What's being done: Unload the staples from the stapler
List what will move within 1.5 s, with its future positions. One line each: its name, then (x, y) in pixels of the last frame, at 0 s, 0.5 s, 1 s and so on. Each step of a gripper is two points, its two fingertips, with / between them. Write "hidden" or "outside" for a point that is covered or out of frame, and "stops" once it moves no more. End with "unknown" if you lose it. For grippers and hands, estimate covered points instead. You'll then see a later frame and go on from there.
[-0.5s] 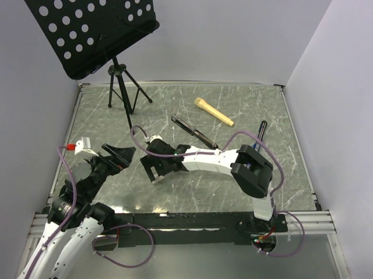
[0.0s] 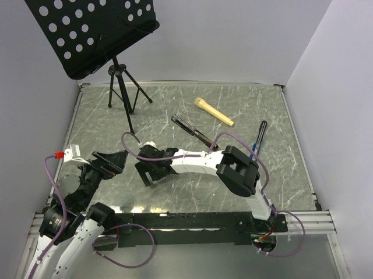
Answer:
robot's left gripper: (112, 155)/(126, 150) (112, 155)/(126, 150) (114, 155)/(128, 149) (126, 147)/(143, 143)
robot's right gripper: (148, 182)/(164, 173) (152, 180)/(161, 175) (153, 176)/(170, 167) (183, 156)/(201, 148)

